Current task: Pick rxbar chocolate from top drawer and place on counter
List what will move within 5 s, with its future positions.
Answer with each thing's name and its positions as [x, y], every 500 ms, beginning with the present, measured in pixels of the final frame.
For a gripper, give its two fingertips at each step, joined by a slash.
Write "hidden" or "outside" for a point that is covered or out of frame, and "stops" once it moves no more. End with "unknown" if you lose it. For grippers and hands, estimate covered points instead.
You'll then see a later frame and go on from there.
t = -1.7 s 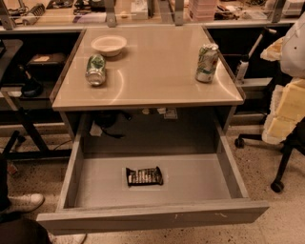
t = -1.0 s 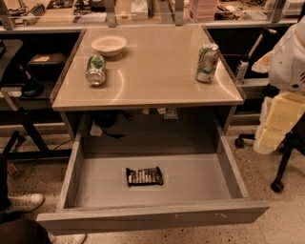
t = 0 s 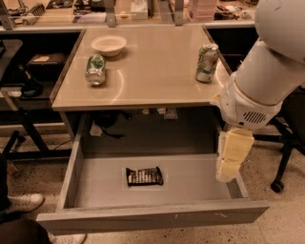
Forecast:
robot gripper with yellow fingers: [224, 179]/[211, 102] [200, 182]/[188, 107] [187, 184]/[174, 112] [179, 187]/[166, 117] [165, 188]/[154, 123] [162, 189]/[154, 129] [159, 191]/[154, 133] [157, 193]/[152, 137] [154, 193]/[151, 140] [153, 195]/[151, 145] [152, 196]/[151, 147]

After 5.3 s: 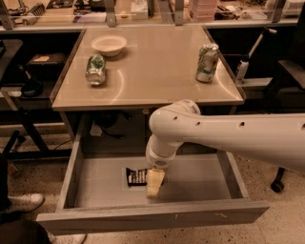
black rxbar chocolate bar: [144, 177] [144, 177] [144, 177] [144, 177] [144, 178] [145, 178] [148, 172] [152, 163] [157, 153] [164, 141] [169, 127]
robot gripper with yellow fingers: [152, 196]/[150, 147] [147, 202]/[146, 153] [144, 201]/[144, 158] [142, 192]/[143, 166] [142, 187]/[142, 172] [142, 188]/[143, 172] [144, 182]/[145, 166] [149, 172]/[149, 157] [153, 162]/[153, 147] [159, 150]/[160, 135] [165, 136]/[166, 121]

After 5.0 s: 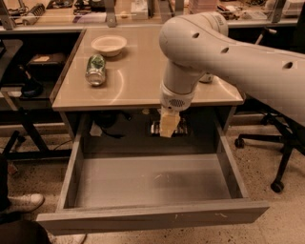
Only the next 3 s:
black rxbar chocolate bar: [169, 127] [173, 110] [171, 97] [167, 86] [162, 81] stops
robot gripper with yellow fingers: [165, 136]/[166, 121] [169, 120]/[169, 105] [167, 106]/[167, 91] [163, 94]/[163, 80] [158, 88]/[158, 75] stops

